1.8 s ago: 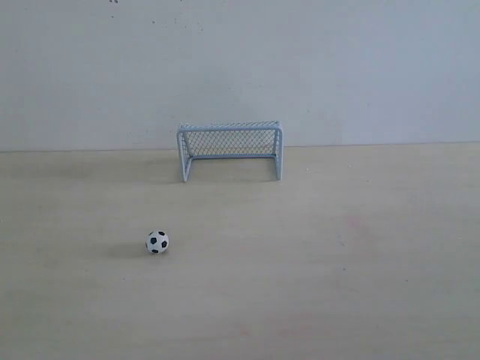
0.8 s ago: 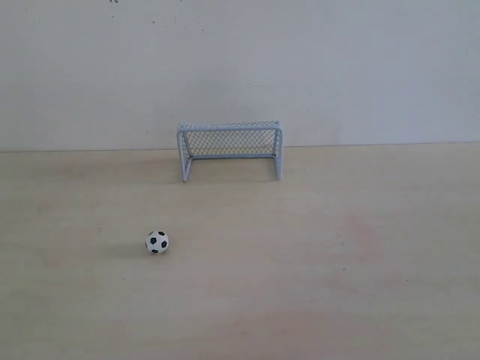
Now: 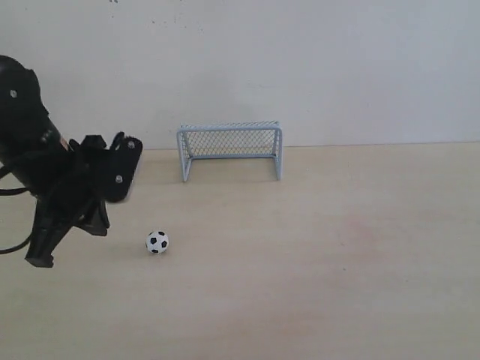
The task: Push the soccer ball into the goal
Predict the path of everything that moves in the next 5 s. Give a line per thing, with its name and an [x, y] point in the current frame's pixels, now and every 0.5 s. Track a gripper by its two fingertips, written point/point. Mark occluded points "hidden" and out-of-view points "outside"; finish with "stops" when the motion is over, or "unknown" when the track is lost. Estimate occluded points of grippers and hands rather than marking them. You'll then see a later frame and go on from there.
black and white soccer ball: [157, 242] [157, 242] [157, 242] [157, 242] [157, 242] [157, 242] [195, 210] [264, 172] [294, 198] [324, 230] [353, 267]
robot's left gripper: [104, 226]/[103, 229] [123, 244]/[121, 247] [136, 267]/[134, 269] [143, 252]/[141, 254] [141, 256]/[140, 259] [143, 264]/[141, 266] [199, 172]/[198, 175] [158, 145]/[157, 148] [129, 210]/[128, 214] [179, 159]/[179, 162] [182, 101]/[182, 102]

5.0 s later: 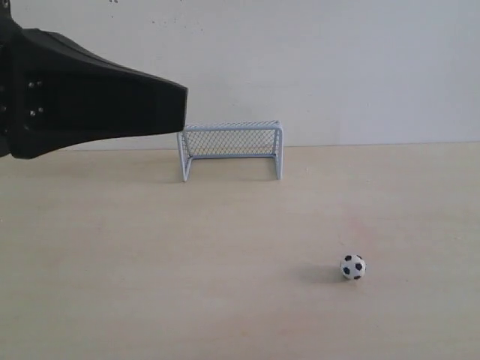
black and white soccer ball: [353, 267] [367, 296] hidden hidden hidden hidden hidden hidden hidden hidden hidden
robot's left gripper: [182, 101]/[182, 102] [131, 38]/[131, 41] outside outside outside outside outside outside outside stops

